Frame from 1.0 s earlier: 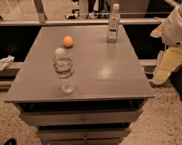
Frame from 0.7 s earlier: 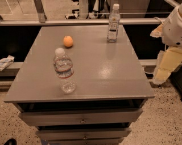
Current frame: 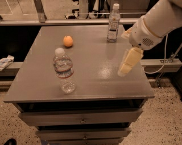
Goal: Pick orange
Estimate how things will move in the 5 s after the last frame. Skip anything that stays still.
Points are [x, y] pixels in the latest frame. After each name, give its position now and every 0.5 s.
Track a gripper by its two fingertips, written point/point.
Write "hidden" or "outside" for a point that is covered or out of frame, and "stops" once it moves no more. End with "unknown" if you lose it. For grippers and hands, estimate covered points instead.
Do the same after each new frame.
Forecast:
orange: [68, 41] [68, 41] [68, 41] [68, 41] [68, 41] [68, 41] [68, 41] [68, 41] [68, 41] [69, 37] [70, 29]
robot gripper: [121, 74]/[123, 36] [106, 70]/[110, 36] [99, 67]/[106, 35] [88, 61]/[98, 32] [73, 51]/[88, 26] [69, 50]/[85, 27] [64, 48]/[81, 28] [61, 47]/[77, 31] [61, 45]/[71, 35] [64, 40]/[68, 34] [65, 33]/[69, 26]

